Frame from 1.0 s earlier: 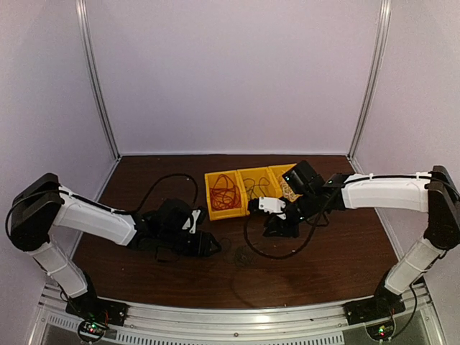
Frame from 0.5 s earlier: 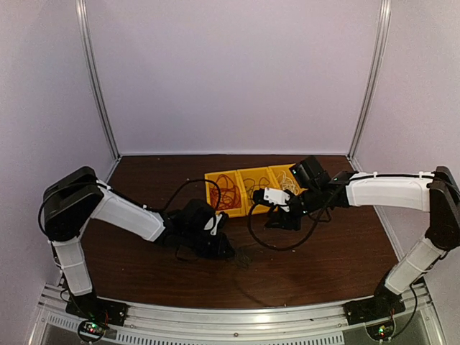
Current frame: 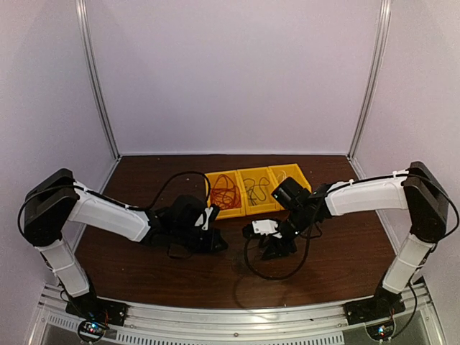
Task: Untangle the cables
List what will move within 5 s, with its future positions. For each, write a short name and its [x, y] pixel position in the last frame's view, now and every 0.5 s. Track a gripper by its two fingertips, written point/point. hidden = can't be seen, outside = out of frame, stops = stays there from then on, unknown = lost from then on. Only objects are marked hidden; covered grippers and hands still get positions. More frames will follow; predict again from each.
thin dark green cable: [240, 260] [237, 260] [234, 224] [234, 198] [243, 186] [248, 181] [251, 183] [254, 186] [259, 191] [264, 191] [265, 190]
robot's left gripper: [227, 247]/[227, 247] [225, 248]/[225, 248] [198, 215]/[198, 215] [154, 180]/[154, 180] [176, 156]/[176, 156] [217, 132]/[217, 132] [241, 137]/[242, 137] [252, 146]/[253, 146] [268, 181]/[268, 181] [266, 193]/[267, 193] [264, 181]/[264, 181]
robot's right gripper: [263, 260]/[260, 248] [257, 266]/[256, 261] [281, 217]/[281, 217] [329, 193]/[329, 193] [317, 181]/[317, 181] [267, 164]/[267, 164] [261, 181]/[262, 179] [276, 168]/[282, 162] [303, 188]/[310, 182] [305, 182]/[312, 176] [306, 183]/[313, 177]

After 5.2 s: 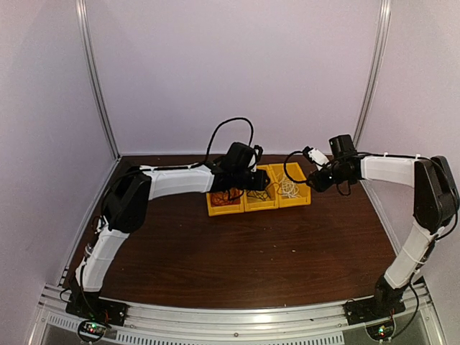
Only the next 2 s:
thin dark green cable: [264, 190] [263, 190] [257, 191] [245, 193] [240, 194]
yellow three-compartment bin: [259, 189] [258, 189] [253, 189] [242, 190] [239, 190]
red cable: [225, 193] [224, 193] [218, 193] [208, 194] [204, 193]
thin black cable: [258, 190] [258, 191] [253, 192] [242, 194] [238, 195]
white cable: [288, 187] [288, 187] [283, 188] [274, 190] [270, 191]
robot's left gripper: [261, 181]/[270, 182] [263, 186]/[273, 188] [267, 188]/[267, 188] [245, 188]/[246, 188] [237, 186]/[239, 185]

